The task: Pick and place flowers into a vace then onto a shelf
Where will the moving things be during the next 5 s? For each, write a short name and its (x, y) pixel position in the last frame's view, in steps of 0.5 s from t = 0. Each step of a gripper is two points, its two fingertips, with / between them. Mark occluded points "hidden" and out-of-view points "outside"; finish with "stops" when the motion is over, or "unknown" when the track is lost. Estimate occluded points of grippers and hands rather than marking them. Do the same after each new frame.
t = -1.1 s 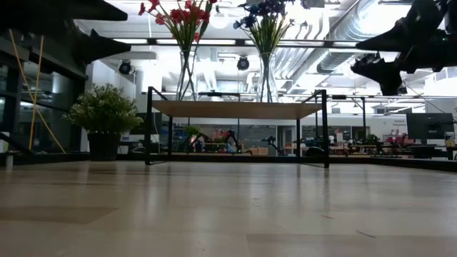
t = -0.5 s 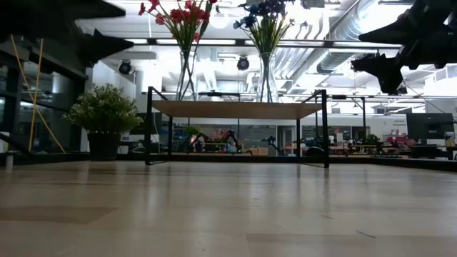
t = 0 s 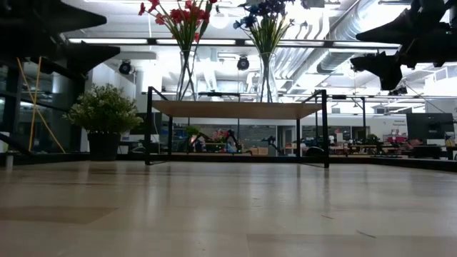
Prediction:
robot's left gripper: (128, 51)/(114, 21) (125, 64)/(113, 36) (125, 58)/(112, 30) stops
robot's right gripper: (360, 36)/(353, 56) (356, 42)/(352, 61) (359, 46)/(355, 64) (361, 55)/(353, 71) (362, 55)/(352, 72) (377, 44)/(358, 66) stops

